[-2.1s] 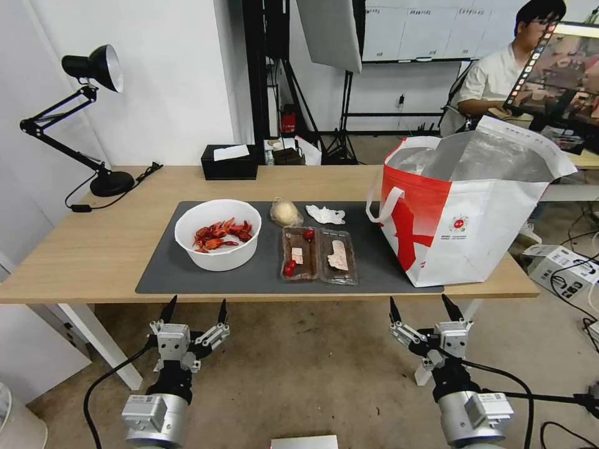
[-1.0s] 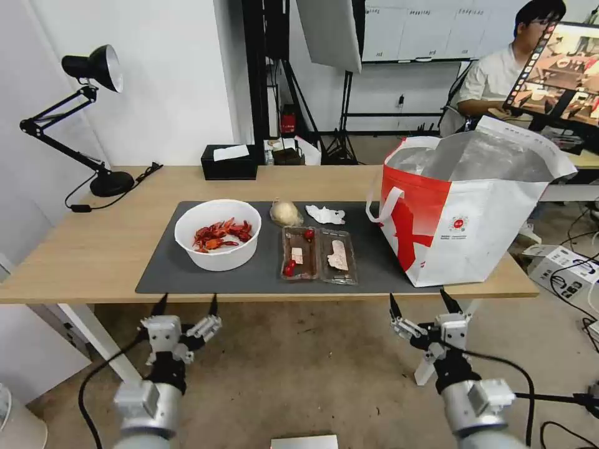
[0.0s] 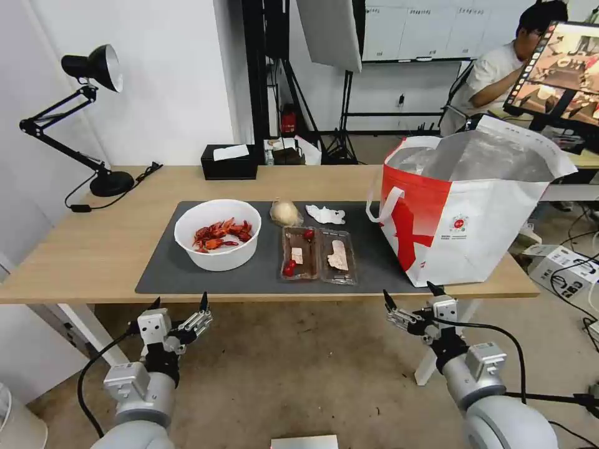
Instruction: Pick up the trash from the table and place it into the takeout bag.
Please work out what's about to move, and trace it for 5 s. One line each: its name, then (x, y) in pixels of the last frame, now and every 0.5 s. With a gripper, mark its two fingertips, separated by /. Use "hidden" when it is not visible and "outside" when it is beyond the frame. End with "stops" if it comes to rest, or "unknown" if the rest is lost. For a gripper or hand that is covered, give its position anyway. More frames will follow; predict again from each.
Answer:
clear plastic clamshell box: (318, 255) (318, 255) (318, 255) (318, 255) (318, 255) (318, 255) (318, 255) (318, 255) (318, 250) (308, 246) (302, 248)
robot's left gripper: (158, 301)/(207, 294) (157, 305)/(206, 297) (152, 308)/(202, 301) (144, 314)/(195, 305) (139, 317)/(190, 307) (137, 321)/(188, 311) (136, 321)/(187, 311) (136, 320)/(187, 310) (135, 322)/(186, 312) (131, 320)/(183, 310) (123, 323)/(176, 312)
robot's right gripper: (429, 285)/(385, 293) (426, 285)/(382, 292) (388, 288)/(355, 279) (347, 286)/(333, 257) (335, 288)/(329, 255) (332, 288)/(326, 256) (336, 286)/(330, 253) (336, 284)/(330, 252) (339, 271)/(331, 239) (328, 249)/(318, 219) (294, 255)/(279, 226)

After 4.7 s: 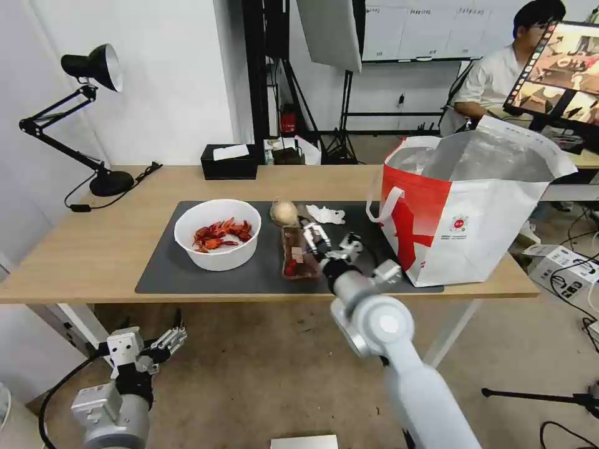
robot's left gripper: (128, 321)/(180, 310) (122, 321)/(175, 310) (123, 320)/(176, 309) (124, 318)/(177, 308) (124, 319)/(177, 309) (124, 319)/(177, 309) (131, 308)/(183, 299) (194, 268)/(231, 262) (253, 259)/(270, 253) (260, 254)/(283, 247) (270, 255)/(293, 243)
robot's right gripper: (313, 248)/(301, 218) (294, 254)/(278, 226) (306, 207)/(282, 207) (285, 209)/(279, 212) (284, 229)/(284, 229) (286, 232)/(286, 232) (288, 216)/(288, 216) (302, 212)/(302, 212) (293, 215)/(293, 215) stops

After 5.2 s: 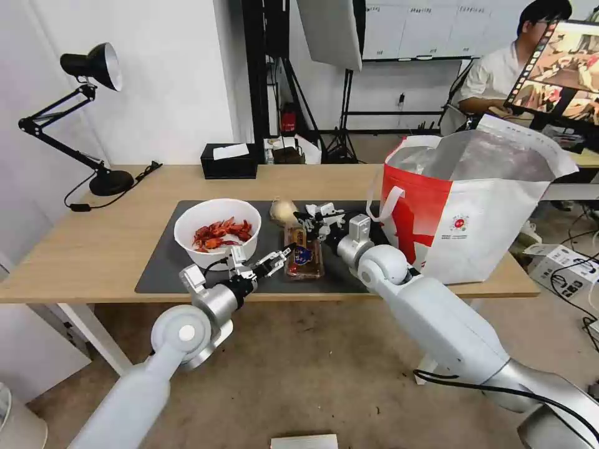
clear plastic clamshell box: (304, 253) (304, 253) (304, 253) (304, 254) (304, 254) (305, 254) (304, 254) (300, 253) (296, 246) (290, 217) (284, 188)
robot's left gripper: (273, 258)/(296, 244) (272, 259)/(295, 244) (271, 259)/(294, 244) (271, 262)/(294, 246) (275, 263)/(298, 247) (279, 265)/(302, 250) (289, 265)/(301, 258) (294, 261)/(294, 261) (290, 257)/(290, 257) (289, 243)/(289, 243) (276, 199)/(276, 199)
robot's right gripper: (296, 214)/(295, 215) (296, 218)/(295, 218) (295, 226)/(295, 226) (296, 228)/(296, 228) (295, 228)/(295, 228) (295, 227)/(295, 227) (295, 227)/(295, 227) (294, 226)/(294, 226) (294, 222)/(294, 222) (329, 201)/(327, 202) (361, 237)/(339, 242)

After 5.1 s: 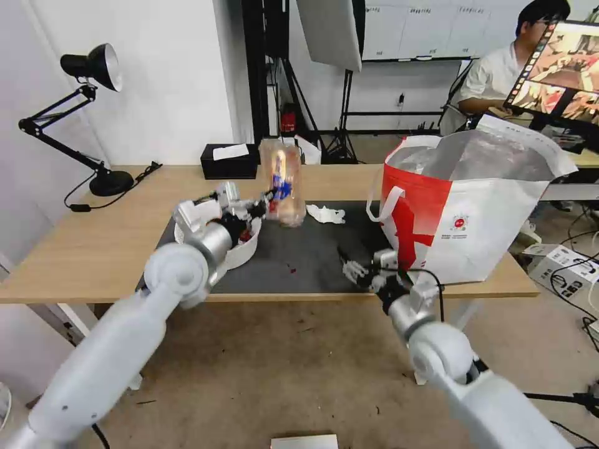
clear plastic clamshell box: (283, 182) (354, 150) (425, 118) (462, 125) hidden hidden hidden hidden hidden hidden hidden
robot's left gripper: (276, 188)/(276, 188) (345, 131)/(346, 131) (422, 126)/(422, 126) (452, 136)/(455, 137) (438, 135)/(467, 139) (340, 133)/(384, 138) (213, 171)/(256, 181) (143, 235)/(193, 240) (147, 287)/(194, 293) (154, 292)/(200, 298) (156, 290)/(202, 297)
robot's right gripper: (364, 245)/(339, 251) (391, 265)/(353, 273) (388, 267)/(350, 275) (382, 271)/(344, 280) (376, 272)/(339, 282) (379, 264)/(341, 274) (389, 247)/(349, 256) (407, 242)/(364, 247) (427, 279)/(383, 281) (420, 288)/(377, 291) (378, 257)/(338, 268)

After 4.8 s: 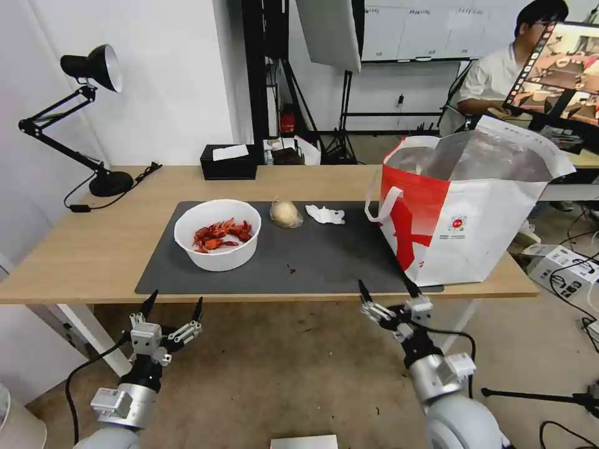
crumpled white tissue: (326, 215) (326, 215) (326, 215) (326, 215) (326, 215) (326, 215) (326, 215) (326, 215) (326, 214) (327, 213) (329, 199)
robot's right gripper: (402, 276)/(360, 282) (339, 230)/(302, 246) (314, 203)/(277, 209) (319, 199)/(284, 202) (331, 194)/(298, 194) (343, 200)/(311, 202) (345, 211)/(313, 213) (343, 214)/(312, 215) (341, 217)/(316, 218) (332, 218)/(324, 219) (327, 206)/(327, 206)

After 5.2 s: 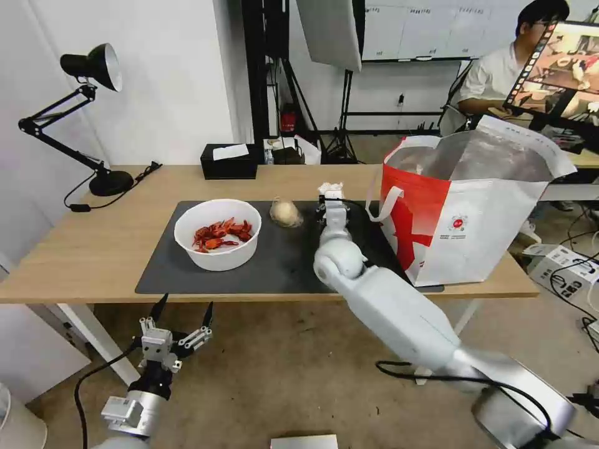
crumpled white tissue: (331, 191) (336, 176) (417, 123) (448, 135) hidden hidden hidden hidden hidden hidden hidden
robot's left gripper: (166, 297)/(212, 304) (166, 296)/(212, 304) (165, 294)/(212, 302) (167, 292)/(213, 301) (166, 291)/(214, 300) (161, 288)/(210, 297) (161, 293)/(210, 301) (164, 310)/(212, 319) (167, 313)/(214, 322) (166, 310)/(213, 319) (160, 308)/(207, 316)
robot's right gripper: (332, 197)/(332, 197) (340, 179)/(339, 179) (416, 132)/(416, 132) (449, 140)/(434, 139) (468, 145)/(423, 141) (417, 146)/(370, 150) (416, 230)/(374, 247) (425, 301)/(383, 311) (418, 303)/(377, 314) (390, 274)/(351, 290) (351, 215)/(313, 233)

